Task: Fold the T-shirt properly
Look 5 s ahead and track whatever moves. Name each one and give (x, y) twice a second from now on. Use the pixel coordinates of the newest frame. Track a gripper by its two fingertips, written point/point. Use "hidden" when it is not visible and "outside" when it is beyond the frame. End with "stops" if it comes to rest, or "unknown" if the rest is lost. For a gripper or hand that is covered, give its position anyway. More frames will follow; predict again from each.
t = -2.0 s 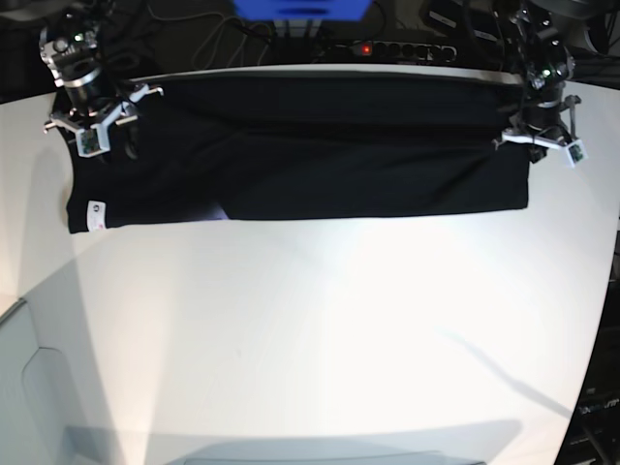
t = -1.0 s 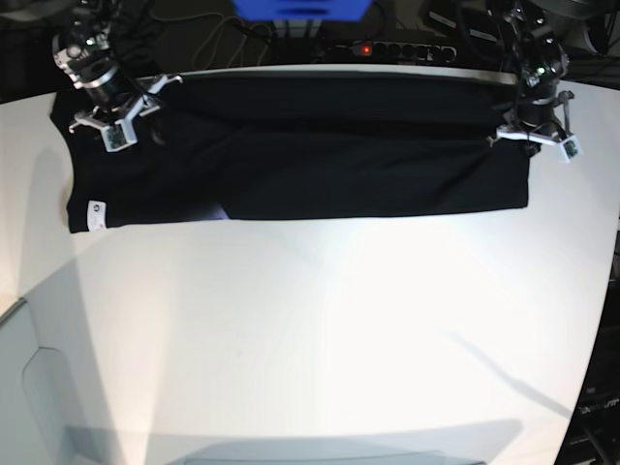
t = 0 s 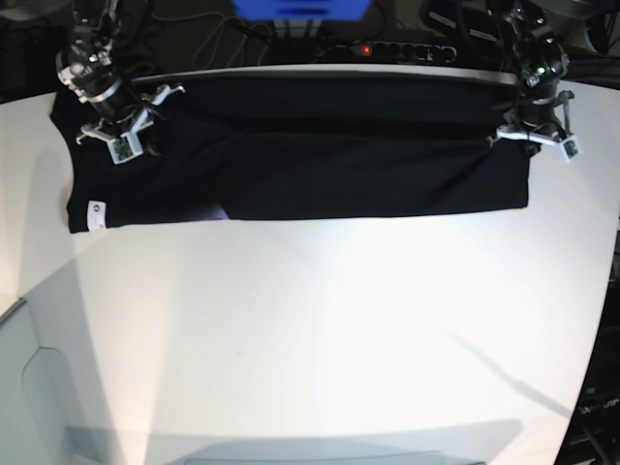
robot's left gripper: (529, 155)/(528, 155) (529, 155)/(528, 155) (530, 155)/(528, 155) (530, 155)/(528, 155) (530, 154)/(529, 154) (529, 153)/(528, 154) (530, 153)/(528, 154) (530, 155)/(529, 155) (529, 154)/(528, 154) (529, 153)/(527, 154) (539, 140)/(508, 158)
robot's right gripper: (160, 152)/(159, 153) (176, 166)/(166, 171) (185, 157)/(164, 169) (179, 163)/(177, 164) (192, 192)/(190, 194) (200, 184)/(186, 194) (156, 213)/(132, 224) (161, 153)/(139, 164) (126, 186)/(105, 192) (125, 203)/(103, 210) (152, 169)/(130, 177)

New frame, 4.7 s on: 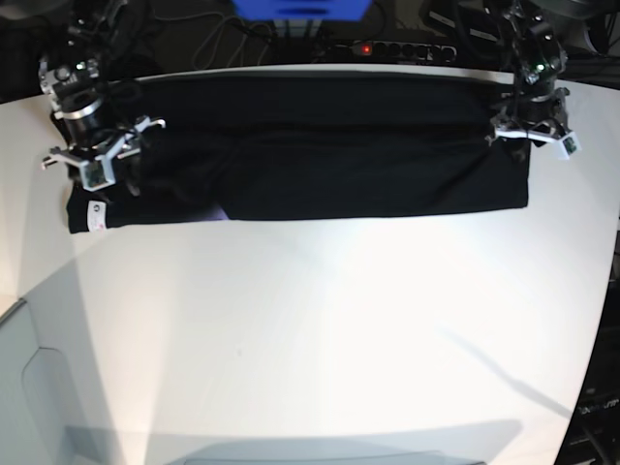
black T-shirt: (291, 150) (291, 150) (291, 149) (291, 149) (279, 151) (260, 152) (234, 152) (226, 152) (220, 152) stops
robot's left gripper: (535, 147)/(514, 160) (544, 138)/(514, 157) (539, 127)/(510, 146) (517, 140)/(510, 144) (521, 160)/(518, 161) (415, 167)/(412, 167) (299, 160)/(294, 158) (263, 158)/(259, 156) (237, 160)/(233, 157) (233, 159)/(229, 156) (234, 171)/(210, 149)
robot's right gripper: (137, 191)/(114, 199) (155, 161)/(133, 168) (156, 158)/(135, 165) (156, 164)/(134, 171) (159, 164)/(139, 170) (157, 168)/(137, 174) (157, 168)/(137, 174) (157, 174)/(137, 180) stops

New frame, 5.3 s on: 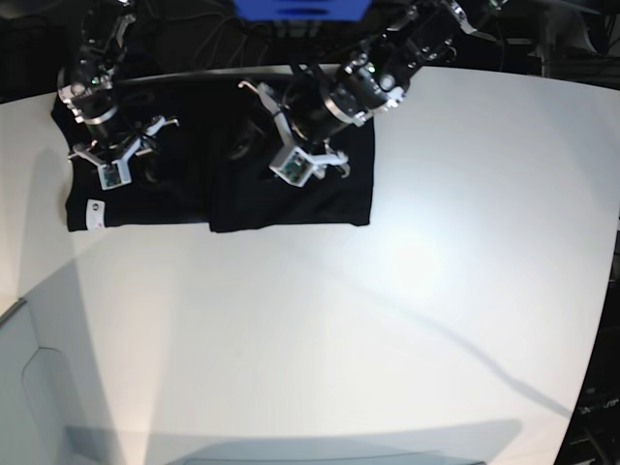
black T-shirt: (218, 152) (218, 152) (218, 152) (222, 153) (231, 157) (235, 160) (247, 163) (282, 159) (307, 157) (318, 162) (319, 162)
robot's left gripper: (260, 174)/(235, 152) (228, 142)/(210, 117) (240, 163)/(221, 138) (396, 206)/(368, 195) (432, 203)/(404, 196) (468, 192)/(441, 189) (444, 176)/(417, 176) (422, 191)/(396, 190) (423, 191)/(397, 190) (424, 187)/(397, 186) (474, 170)/(448, 172)
robot's right gripper: (156, 178)/(135, 184) (140, 202)/(118, 209) (92, 189)/(61, 190) (99, 167)/(71, 168) (114, 172)/(88, 173) (115, 178)/(110, 179) (127, 207)/(122, 208) (244, 191)/(239, 194) (351, 163)/(348, 167) (377, 177)/(374, 182) (375, 168)/(372, 173)

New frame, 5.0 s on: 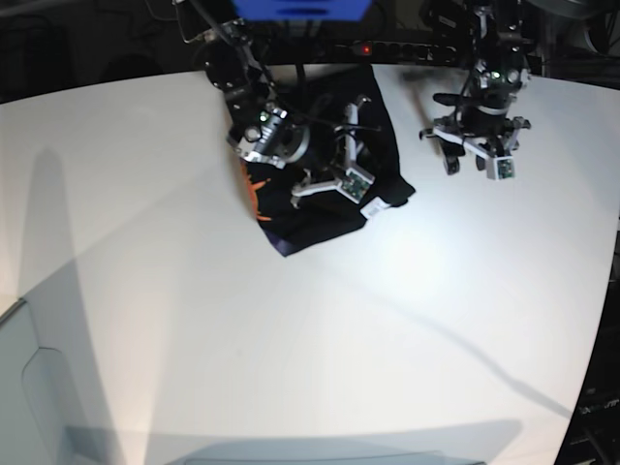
robot's left gripper: (474, 170)/(448, 172) (505, 166)/(479, 171) (514, 166)/(489, 172) (514, 166)/(489, 172) (516, 174)/(491, 179) (517, 173)/(492, 179) (519, 179)/(493, 184) (534, 177)/(509, 184) (552, 167)/(527, 176) (543, 159)/(519, 168) (540, 164)/(516, 173)
robot's right gripper: (375, 168)/(372, 173) (404, 167)/(388, 193) (326, 174)/(307, 197) (322, 150)/(303, 172) (343, 92)/(334, 119) (358, 130)/(344, 157) (354, 119)/(341, 144) (373, 70)/(367, 97) (356, 144)/(344, 171) (377, 91)/(369, 116) (376, 83)/(372, 110)

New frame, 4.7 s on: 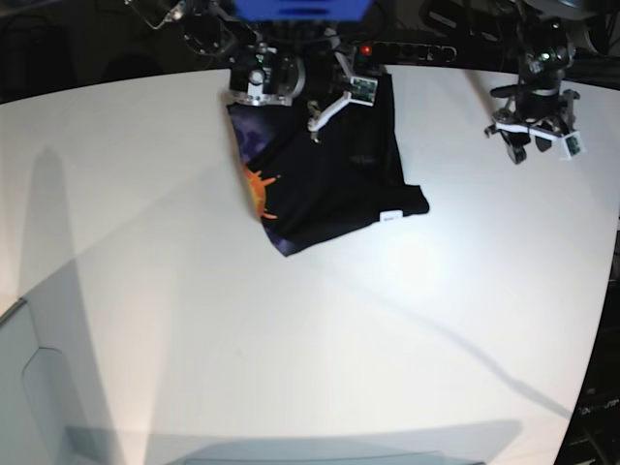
black T-shirt: (323, 161) (323, 161) (324, 161) (324, 160) (336, 161) (344, 159) (344, 153) (343, 150) (342, 148) (339, 149) (337, 151)
robot's left gripper: (538, 153)/(515, 162) (525, 173)/(502, 183) (443, 192)/(419, 198) (416, 204)/(394, 209) (428, 207)/(426, 207) (428, 168)/(426, 169) (420, 147)/(419, 148) (420, 142)/(418, 143) (422, 134)/(420, 134) (420, 128)/(418, 129) (417, 128)/(416, 128)
robot's right gripper: (375, 72)/(370, 97) (375, 118)/(368, 146) (300, 207)/(281, 230) (293, 188)/(275, 209) (293, 185)/(274, 207) (299, 181)/(280, 203) (323, 191)/(302, 212) (343, 227)/(337, 233) (350, 213)/(346, 216) (327, 232)/(323, 235) (302, 257)/(298, 260)

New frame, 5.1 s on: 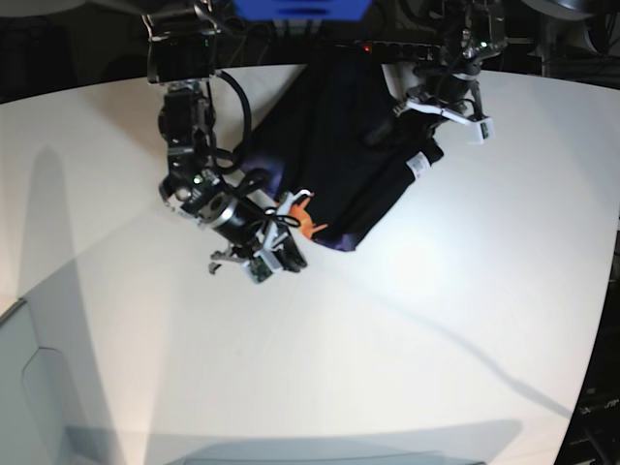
black T-shirt: (336, 150) (338, 149) (339, 150) (337, 155) (330, 182) (267, 187) (233, 185) (217, 183) (226, 186) (235, 188) (239, 190)
robot's left gripper: (417, 128)/(416, 128) (435, 117)/(402, 127) (392, 112)/(357, 121) (378, 121)/(368, 123) (384, 169)/(378, 168) (315, 204)/(310, 199) (261, 196)/(264, 190) (235, 236)/(240, 227) (229, 317)/(247, 264) (392, 338)/(363, 289) (489, 241)/(444, 216)
robot's right gripper: (302, 262)/(298, 266) (295, 257)/(291, 260) (295, 259)/(291, 262) (279, 266)/(275, 269) (207, 291)/(202, 293) (104, 267)/(99, 267) (80, 234)/(75, 234) (67, 206)/(63, 206) (72, 210)/(68, 209) (138, 202)/(133, 202) (137, 206)/(132, 206)

